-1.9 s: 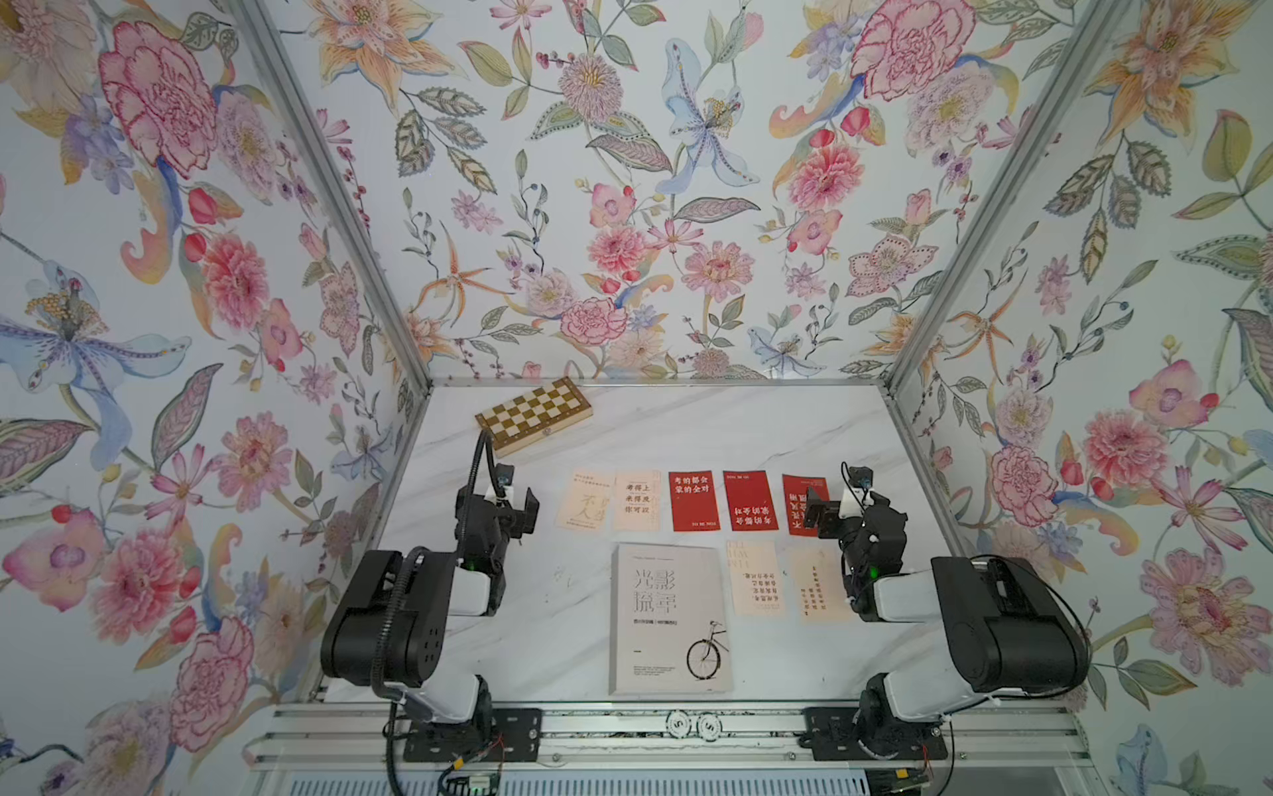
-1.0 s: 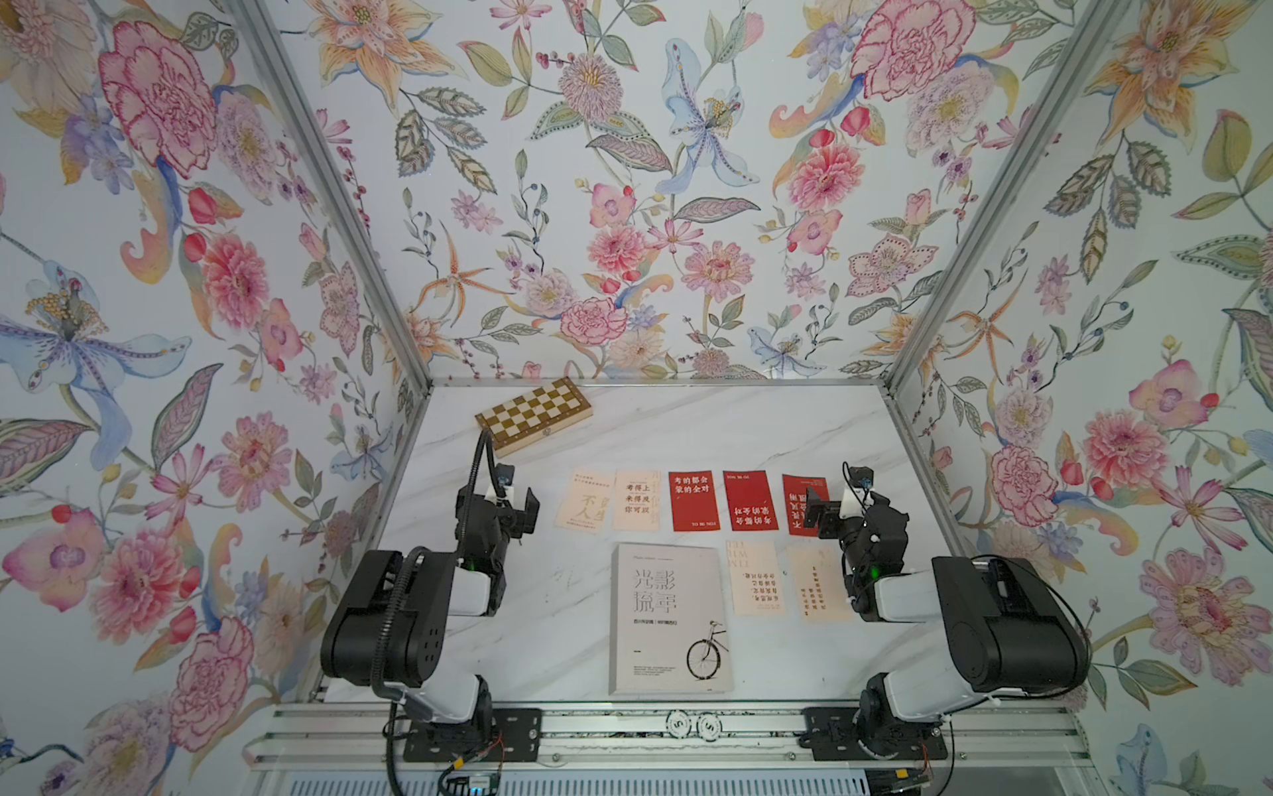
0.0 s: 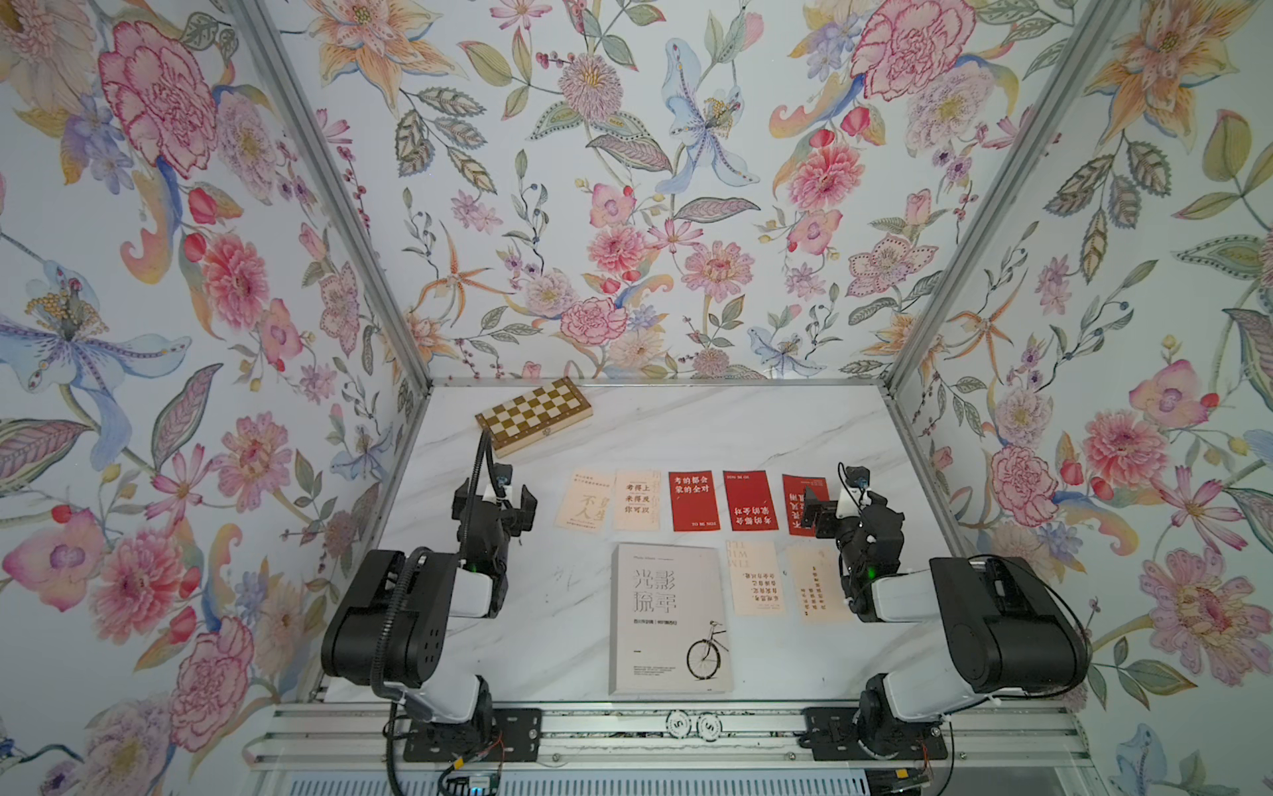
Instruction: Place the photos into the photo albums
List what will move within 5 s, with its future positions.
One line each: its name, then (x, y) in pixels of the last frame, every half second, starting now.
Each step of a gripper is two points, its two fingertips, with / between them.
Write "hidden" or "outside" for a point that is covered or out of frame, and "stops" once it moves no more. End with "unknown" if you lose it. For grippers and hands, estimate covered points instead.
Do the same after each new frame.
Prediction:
robot's left gripper: (473, 482)/(522, 488) (473, 477)/(525, 481) (490, 451)/(548, 453) (548, 498)/(598, 508) (597, 578)/(642, 599) (595, 604)/(640, 624) (607, 608)/(651, 625) (612, 605)/(656, 621) (615, 599)/(659, 615) (611, 591)/(656, 606) (589, 574)/(634, 585)
robot's right gripper: (808, 488)/(857, 488) (818, 477)/(871, 482) (835, 443)/(888, 462) (759, 482)/(809, 492) (701, 579)/(743, 580) (691, 630)/(729, 633) (683, 626)/(717, 631) (683, 618)/(714, 625) (684, 616)/(716, 621) (674, 619)/(709, 616) (649, 598)/(678, 595)

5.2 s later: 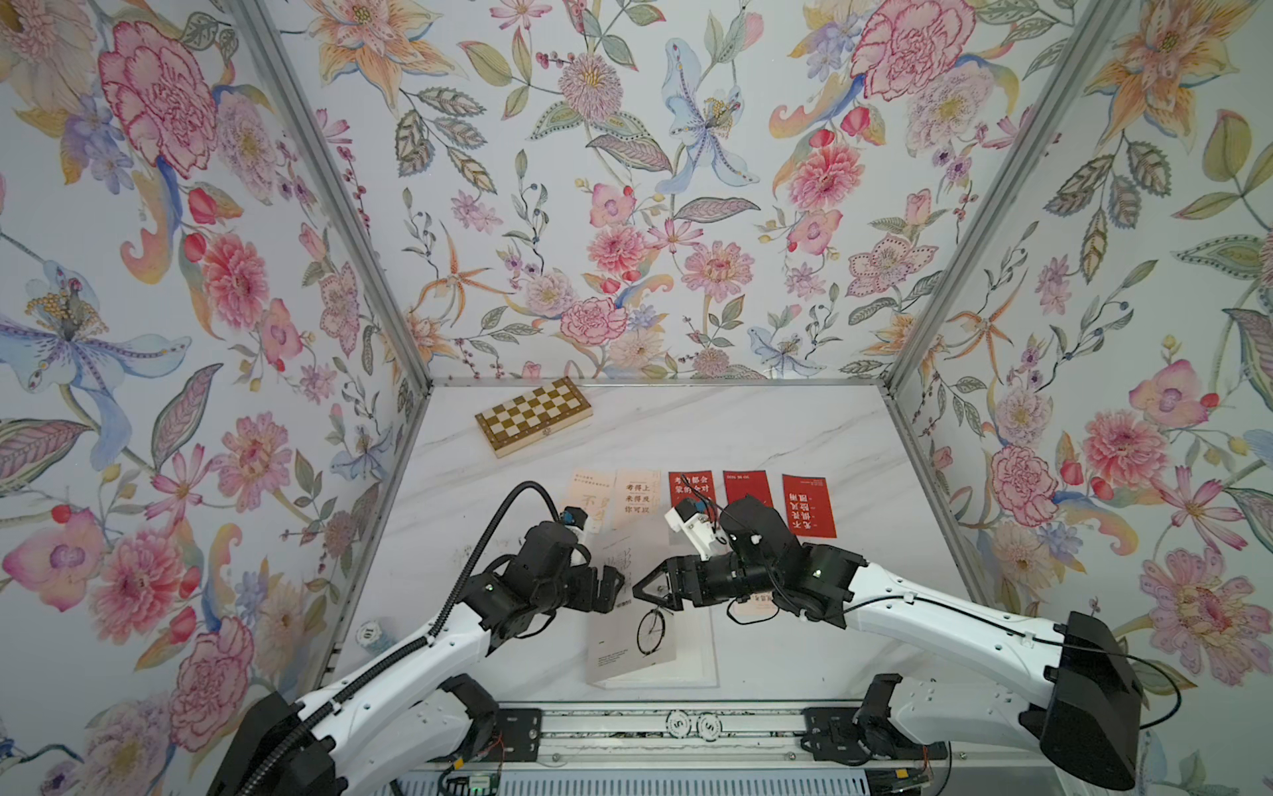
photo album with bicycle cover: (644, 605) (633, 603) (593, 612) stops
robot's left gripper: (575, 572)/(622, 581) (511, 553)/(563, 549) (468, 528)/(524, 519) (520, 543)/(565, 544) (568, 545)/(601, 549) (578, 506)/(606, 507) (558, 497)/(583, 495) stops
robot's right gripper: (634, 592)/(660, 589) (582, 585)/(607, 580) (537, 579)/(564, 576) (610, 548)/(647, 554) (660, 551)/(701, 558) (643, 526)/(678, 531) (596, 494)/(626, 500) (580, 487)/(607, 495) (584, 488)/(606, 494) (586, 495)/(609, 502) (576, 489)/(600, 496)

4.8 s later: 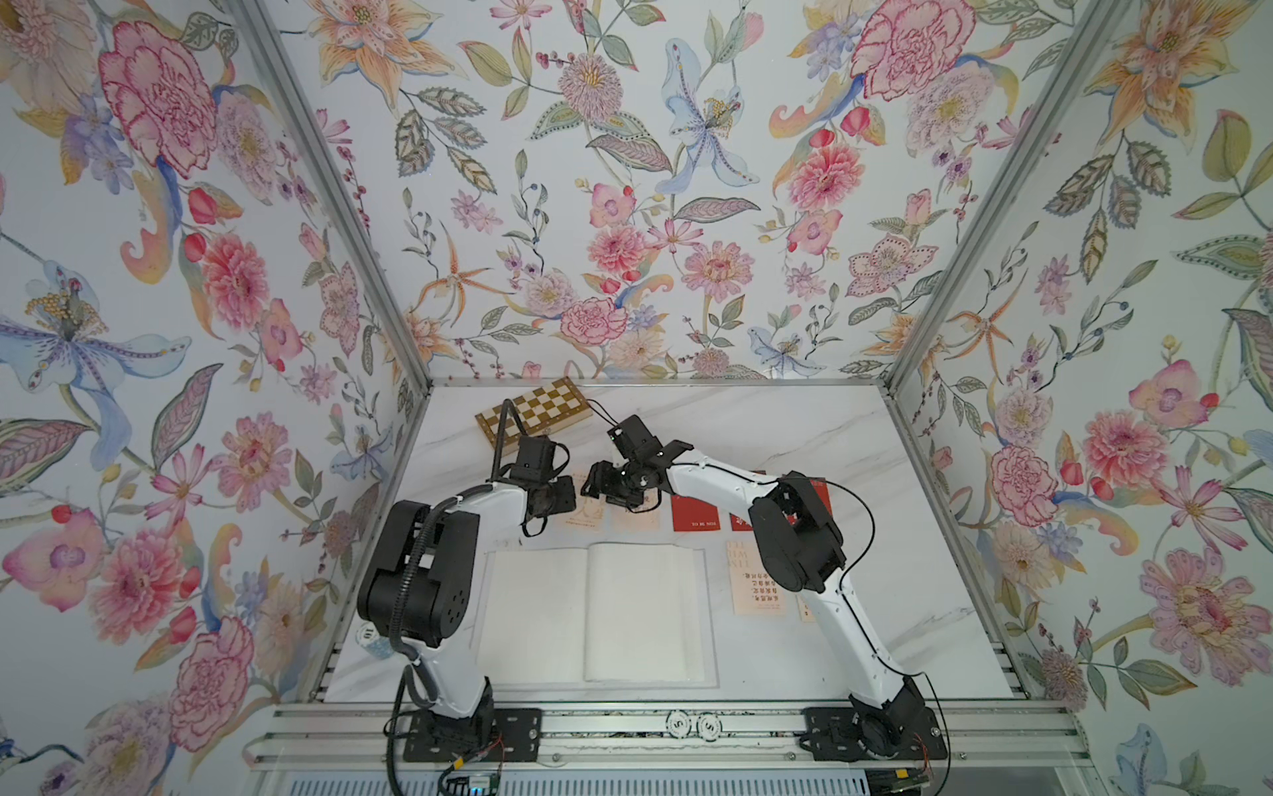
robot's right gripper: (581, 492)/(605, 499) (576, 487)/(601, 494) (582, 468)/(606, 477) (577, 466)/(601, 476) (577, 461)/(597, 474) (580, 464)/(597, 480) (578, 465)/(592, 481) (568, 453)/(578, 470) (568, 463)/(581, 481) (566, 477)/(581, 490) (577, 482)/(581, 486)

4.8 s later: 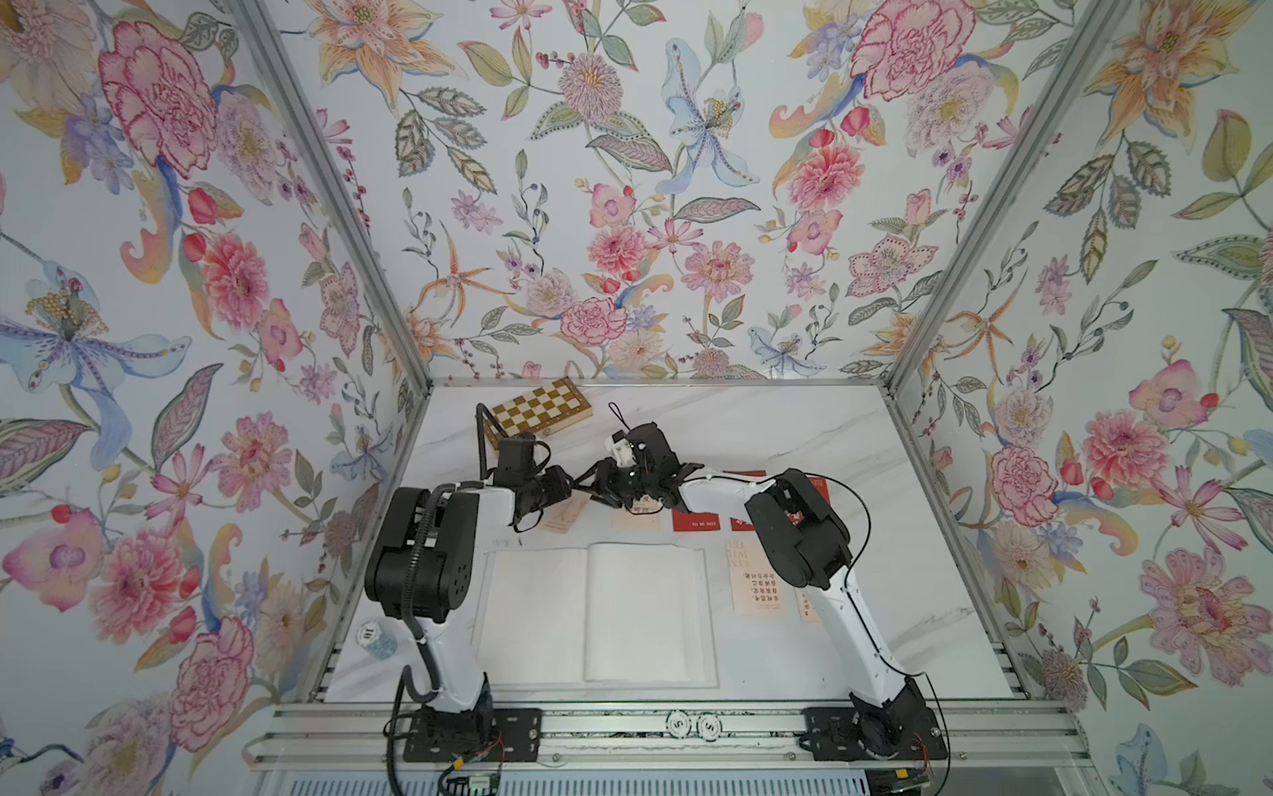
peach photo card with line drawing: (565, 503) (585, 489) (605, 475) (647, 464) (692, 453) (700, 452) (698, 458) (698, 458) (707, 467) (707, 483) (695, 487)
robot's left gripper: (559, 488)/(574, 482) (560, 491)/(574, 484) (548, 473)/(582, 459) (613, 462)/(640, 453) (663, 479)/(677, 468) (680, 474)/(691, 463) (690, 464)/(693, 462) (692, 464)/(693, 463) (706, 460)/(706, 460) (697, 479)/(698, 478) (691, 476)/(691, 476)
robot's right gripper: (572, 484)/(583, 492) (584, 484)/(584, 484) (606, 472)/(607, 472) (685, 442)/(686, 442) (709, 445)/(709, 445) (719, 442)/(719, 442) (719, 453)/(719, 453) (746, 441)/(749, 458) (758, 446)/(759, 459) (734, 462)/(734, 468) (726, 468)/(726, 474)

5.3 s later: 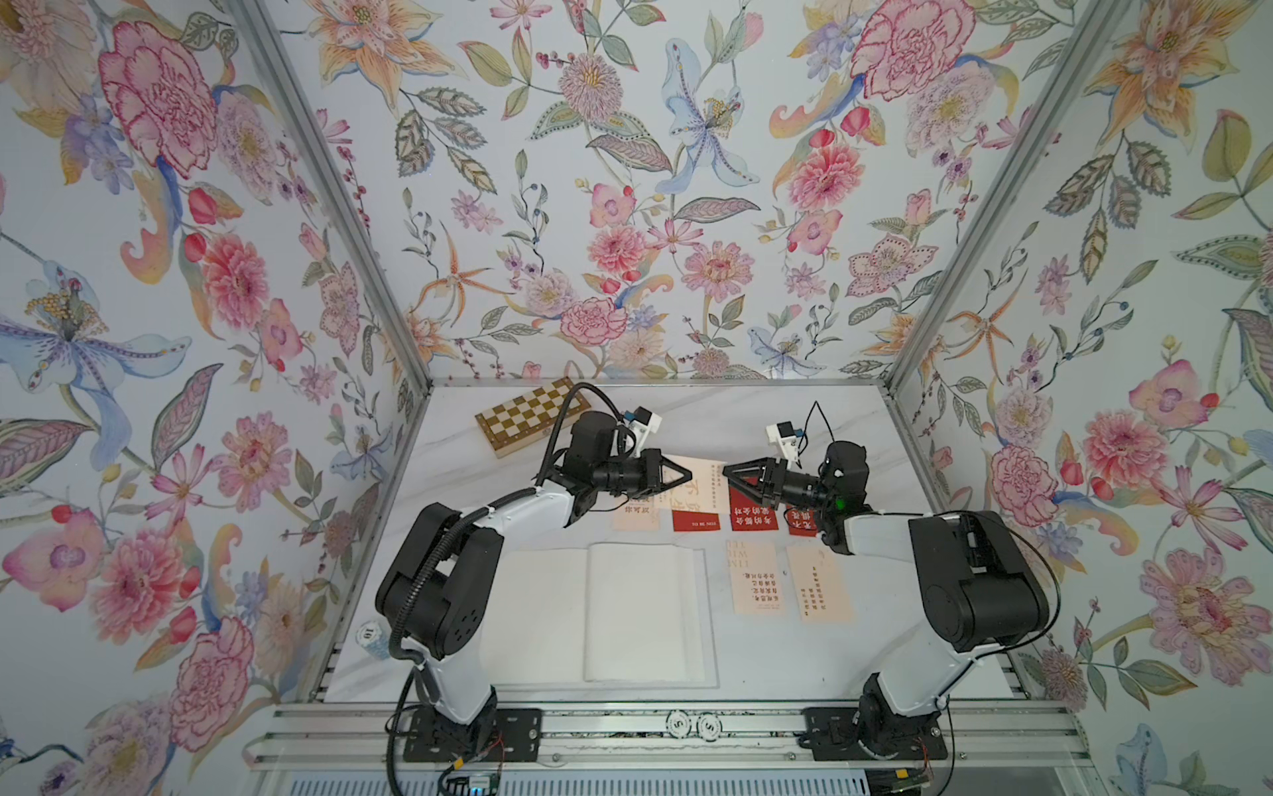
peach photo card with line drawing: (690, 486) (689, 484) (685, 485) (657, 504) (621, 533) (606, 546) (613, 551) (615, 558) (614, 560) (610, 565) (608, 572)
robot's left gripper: (690, 475)/(691, 475) (689, 472)/(689, 472) (661, 471)/(677, 465) (590, 485)/(613, 481) (535, 519)/(562, 512) (496, 549)/(526, 534) (475, 566)/(511, 543) (469, 572)/(504, 547) stops
robot's right gripper: (724, 471)/(724, 477) (712, 478)/(712, 480) (708, 480)/(708, 480) (690, 485)/(690, 485) (636, 523)/(636, 523) (612, 536)/(613, 536) (619, 540)/(620, 540) (616, 548)/(617, 548) (616, 549)/(617, 549) (618, 553)/(619, 553) (623, 565)/(623, 565)

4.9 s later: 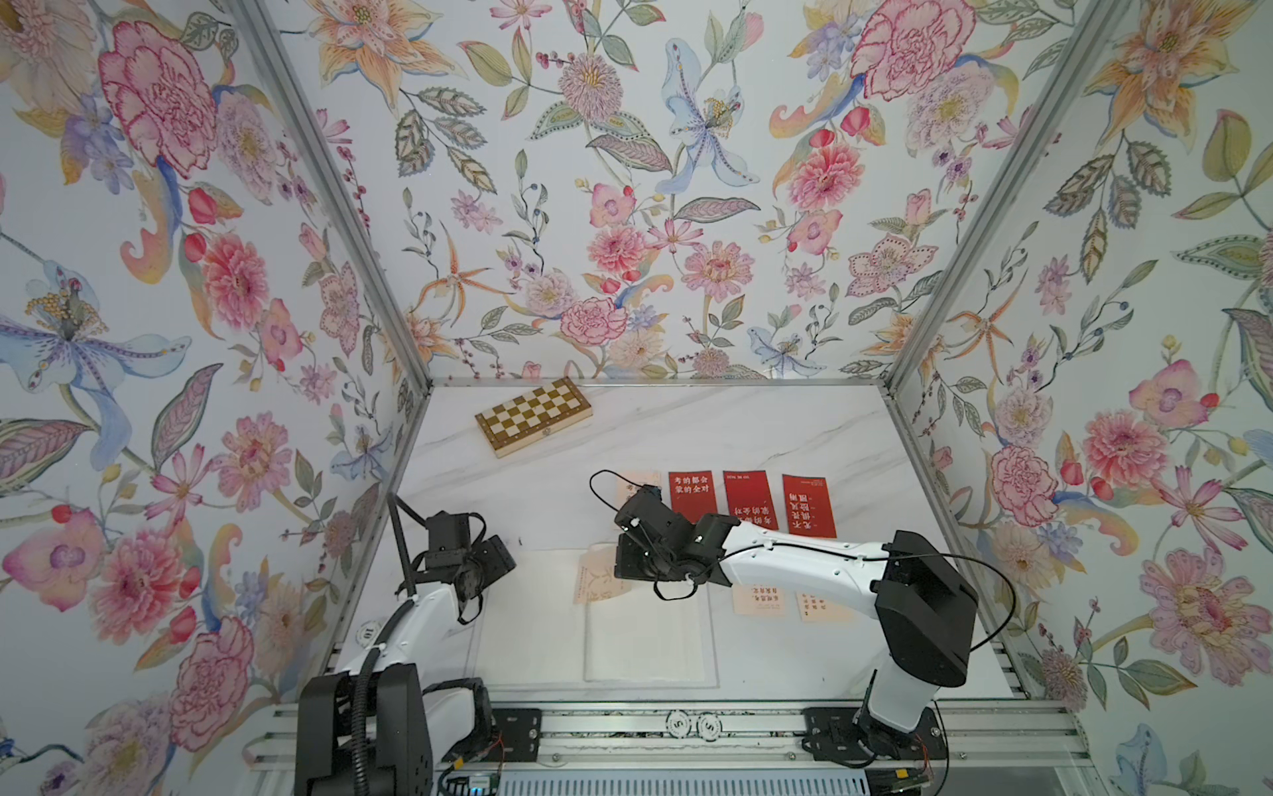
peach photo card with line drawing: (609, 571) (605, 573) (591, 579) (575, 581) (569, 581) (563, 581) (547, 582) (535, 584) stops
robot's left gripper: (470, 578)/(505, 554) (473, 577)/(507, 553) (476, 576)/(510, 552) (483, 574)/(517, 552) (484, 575)/(518, 552) (484, 575)/(518, 553) (484, 576)/(518, 554) (485, 577)/(519, 554) (484, 577)/(519, 555) (518, 517)/(552, 507) (589, 491)/(614, 490)
robot's right gripper: (622, 562)/(623, 562) (616, 559)/(617, 559) (607, 568)/(608, 569) (590, 567)/(592, 567) (580, 567)/(599, 570) (581, 573)/(600, 575) (559, 577)/(578, 579) (550, 582)/(568, 584) (559, 575)/(585, 578) (605, 522)/(626, 527) (657, 503)/(675, 509)

